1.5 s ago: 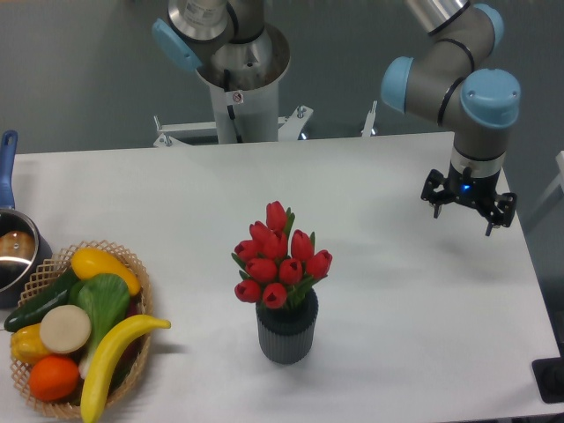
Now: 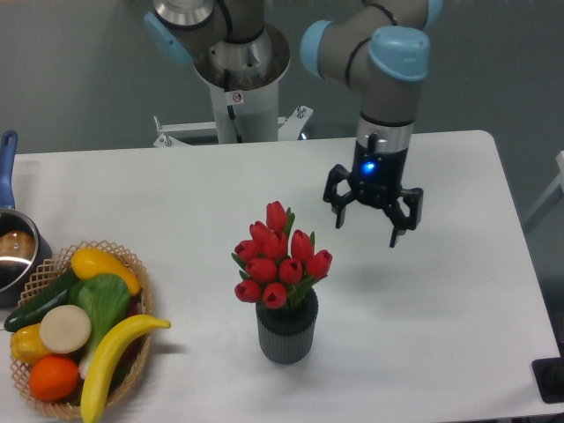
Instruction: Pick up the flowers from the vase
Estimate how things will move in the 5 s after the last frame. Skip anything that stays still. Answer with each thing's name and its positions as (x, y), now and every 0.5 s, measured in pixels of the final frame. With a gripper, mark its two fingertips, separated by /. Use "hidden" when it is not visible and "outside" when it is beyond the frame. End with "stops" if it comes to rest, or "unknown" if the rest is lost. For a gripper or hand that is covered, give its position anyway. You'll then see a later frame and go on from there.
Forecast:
red tulip bouquet: (281, 267) (280, 269) (279, 270) (277, 271) (273, 269) (269, 266) (274, 255) (290, 239) (320, 213) (355, 183) (394, 159)
dark gray ribbed vase: (286, 324) (286, 324) (286, 324) (285, 323) (279, 317) (273, 310) stops
gripper: (390, 241)/(340, 225) (365, 266)/(315, 244) (326, 295)/(281, 262) (317, 301)/(273, 265) (295, 292)/(284, 283) (287, 278)/(287, 278) (285, 267)/(285, 267) (296, 256)/(296, 256) (318, 238)/(318, 238) (337, 197)/(337, 197) (394, 176)/(394, 176)

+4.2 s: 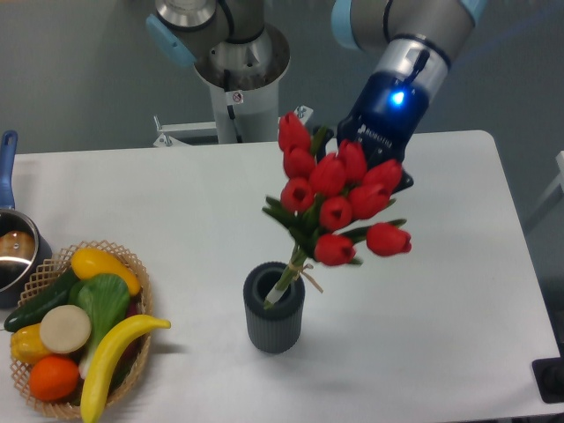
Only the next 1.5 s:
red tulip bouquet: (333, 201) (372, 169) (412, 177) (443, 200)
gripper: (326, 223)/(326, 223) (347, 192)/(347, 192) (419, 191)/(419, 191) (460, 198)/(460, 198)

